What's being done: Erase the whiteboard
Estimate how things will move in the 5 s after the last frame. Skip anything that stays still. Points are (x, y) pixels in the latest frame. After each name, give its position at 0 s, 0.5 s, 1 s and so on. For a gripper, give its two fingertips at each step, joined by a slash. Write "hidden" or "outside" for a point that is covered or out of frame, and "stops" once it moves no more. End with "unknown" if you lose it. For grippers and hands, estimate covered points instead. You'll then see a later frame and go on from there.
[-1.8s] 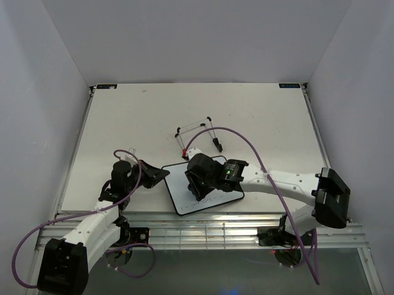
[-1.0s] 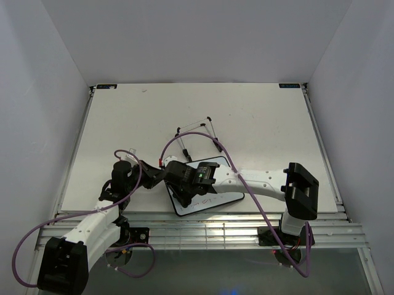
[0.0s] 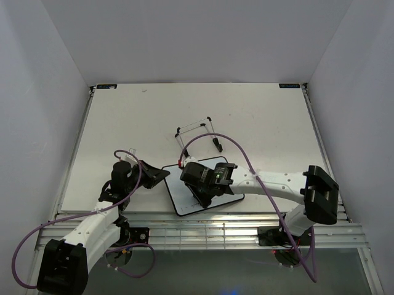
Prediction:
black-framed whiteboard: (203, 184) (203, 184) (203, 184) (203, 181) (203, 177) (204, 173) (205, 174) (206, 175) (208, 172) stops
black bone-shaped eraser: (199, 199) (184, 211) (185, 210) (193, 208) (207, 199) (226, 187) (232, 185) (226, 184) (237, 179) (235, 180) (206, 192)
robot's left gripper: (168, 172)/(168, 172) (168, 172)/(168, 172) (167, 173)/(168, 173) (167, 173)/(167, 173) (167, 172)/(167, 172) (170, 174)/(170, 173) (171, 174)/(172, 174) (173, 174)/(174, 174) stops
robot's right gripper: (198, 200)/(203, 196) (184, 216)/(187, 211) (185, 213)/(189, 208) (192, 209)/(197, 205) (206, 199)/(211, 196) (223, 187)/(228, 185) (233, 182)/(238, 181) (222, 187)/(227, 184) (233, 177)/(238, 176) (234, 177)/(238, 175) (188, 201)/(192, 197)

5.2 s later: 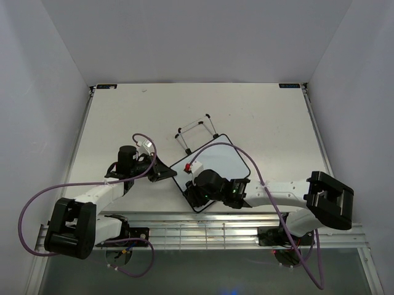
black-framed whiteboard: (211, 171) (211, 171) (211, 173) (211, 174) (211, 175) (211, 174) (210, 174) (209, 168) (210, 156) (211, 129) (204, 113)
black bone-shaped eraser: (191, 198) (232, 173) (210, 186) (194, 203) (192, 212) (210, 195) (207, 207) (209, 202) (237, 173) (247, 177) (253, 179)
robot's left gripper: (176, 174)/(176, 174) (177, 173)/(177, 173) (176, 174)/(177, 174) (176, 174)/(176, 174) (177, 172)/(177, 172) (177, 173)/(177, 173) (176, 171)/(176, 171) (176, 167)/(177, 167) (177, 152)/(177, 152) (179, 129)/(179, 129) (175, 116)/(175, 116)
robot's right gripper: (189, 197)/(193, 193) (231, 173)/(236, 172) (206, 186)/(210, 183) (187, 202)/(190, 197) (186, 217)/(188, 212) (214, 190)/(218, 187) (202, 206)/(205, 202) (190, 222)/(191, 217) (232, 172)/(238, 169) (246, 174)/(252, 172) (254, 180)/(260, 179)

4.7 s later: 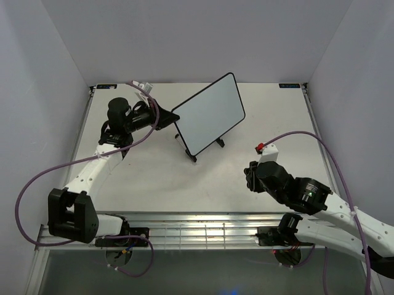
black-framed whiteboard: (210, 114) (199, 111) (198, 117) (199, 122) (200, 125) (201, 126) (201, 126) (197, 126) stops
black bone-shaped eraser: (250, 178) (255, 180) (263, 175) stops
robot's left gripper: (179, 116)/(179, 116) (169, 111)/(169, 112) (170, 114)/(170, 114) (170, 117)/(170, 117) (170, 120)/(171, 120) (171, 123)/(171, 123) (170, 124)/(170, 124) (161, 122)/(165, 124) (155, 118)/(164, 122) (121, 100)/(142, 98) (89, 132)/(112, 123)
robot's right gripper: (247, 177)/(253, 175) (253, 179)/(258, 179) (256, 170)/(267, 170) (253, 169)/(271, 169) (255, 160)/(273, 161) (254, 157)/(273, 158) (252, 158)/(272, 158) (252, 159)/(271, 159) (252, 159)/(270, 158) (258, 154)/(277, 154) (277, 140)/(301, 140)

